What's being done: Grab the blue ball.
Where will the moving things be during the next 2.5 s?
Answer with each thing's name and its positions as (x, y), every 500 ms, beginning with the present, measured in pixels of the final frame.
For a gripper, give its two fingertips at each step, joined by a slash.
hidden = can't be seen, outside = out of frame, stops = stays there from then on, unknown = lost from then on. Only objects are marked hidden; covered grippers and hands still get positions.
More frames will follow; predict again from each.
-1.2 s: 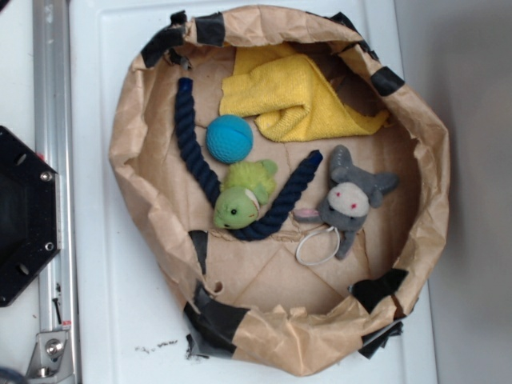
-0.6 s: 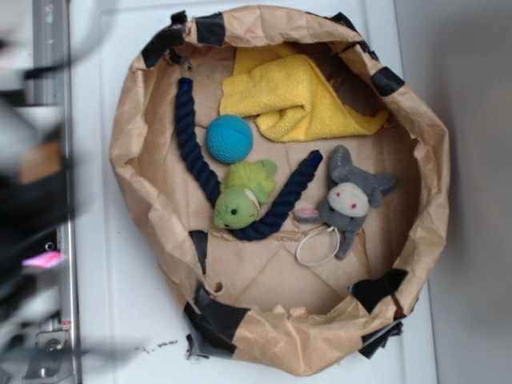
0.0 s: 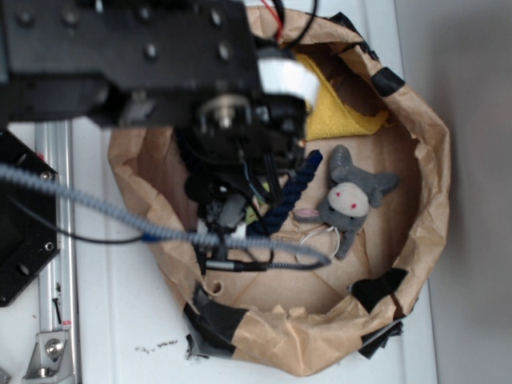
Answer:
green plush toy: (243, 193) (243, 187) (242, 189) (252, 196) (267, 197) (274, 197)
blue ball: hidden hidden (230, 138) hidden (238, 146) (232, 146)
robot's right gripper: (235, 115)/(233, 195) (259, 102)/(236, 172) (237, 61)/(211, 130) (256, 70)/(230, 135) (275, 121)/(253, 173) (263, 132)/(253, 167)

